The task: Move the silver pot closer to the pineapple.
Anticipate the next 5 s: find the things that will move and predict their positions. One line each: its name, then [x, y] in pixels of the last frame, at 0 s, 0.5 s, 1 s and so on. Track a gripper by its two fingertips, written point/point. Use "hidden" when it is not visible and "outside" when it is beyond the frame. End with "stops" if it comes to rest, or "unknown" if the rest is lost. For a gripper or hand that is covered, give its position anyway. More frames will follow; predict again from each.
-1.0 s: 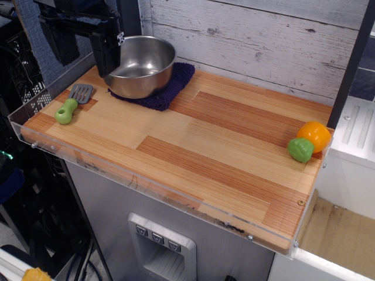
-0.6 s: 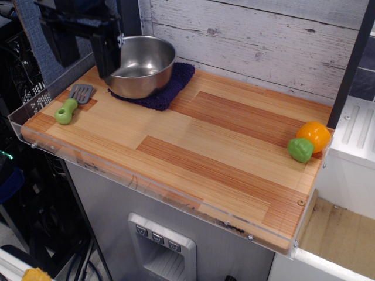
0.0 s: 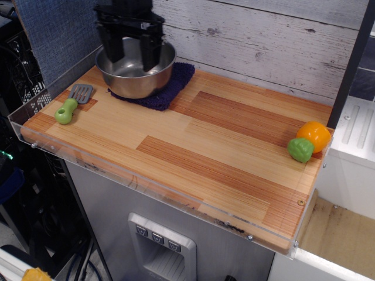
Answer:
silver pot: [136, 67] [136, 67] [136, 67] [127, 70] [110, 74] [130, 78] [177, 85] [216, 94] [227, 112] [229, 112] [231, 114]
black robot gripper: [116, 60]/[150, 68] [128, 68]/[158, 76] [139, 75]/[166, 84] [144, 80]/[160, 86] [133, 75]/[140, 78] [151, 73]/[160, 76] [200, 80]/[209, 83] [242, 90]/[251, 94] [255, 113]/[264, 117] [248, 108]/[260, 112] [206, 75]/[231, 82]

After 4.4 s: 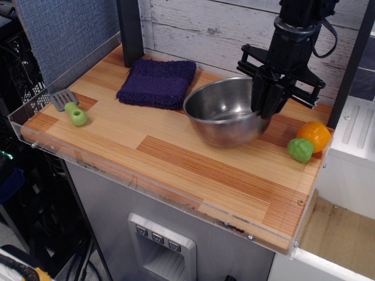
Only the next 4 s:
silver pot: [229, 112] [230, 114] [232, 116] stops
black robot gripper: [256, 114]/[266, 118] [214, 81]/[237, 88] [173, 49]/[207, 58] [138, 22]/[182, 34] [132, 20]/[174, 34] stops

